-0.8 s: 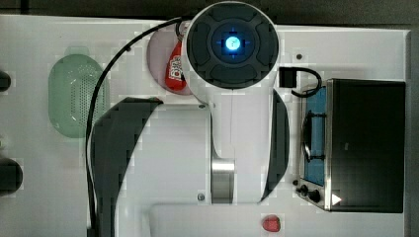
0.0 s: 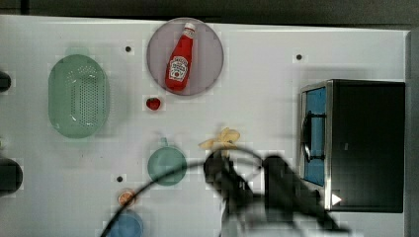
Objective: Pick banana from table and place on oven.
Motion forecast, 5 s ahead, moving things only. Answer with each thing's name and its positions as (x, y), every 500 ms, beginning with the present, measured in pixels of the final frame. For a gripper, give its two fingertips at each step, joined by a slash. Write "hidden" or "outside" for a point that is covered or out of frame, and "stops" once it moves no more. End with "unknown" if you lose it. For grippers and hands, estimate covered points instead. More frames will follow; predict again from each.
peeled yellow banana: (222, 141) hidden (222, 141) (222, 141) hidden hidden hidden hidden (315, 108) (367, 135) (361, 138)
gripper: (260, 210)/(226, 167) (244, 145)/(221, 117) (232, 158)/(213, 135) (228, 157)/(209, 137) (227, 156)/(214, 141) (221, 152)/(214, 144) (226, 141)/(217, 131) (244, 119)/(232, 105) (322, 131)/(313, 118) (372, 158)/(365, 146) (370, 152)/(357, 138)

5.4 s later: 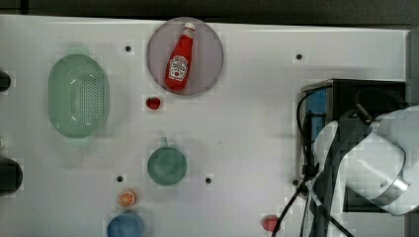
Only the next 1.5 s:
gripper: (373, 152)/(349, 126) (360, 153)/(328, 129) (278, 112)/(242, 83) (195, 126)/(153, 97)

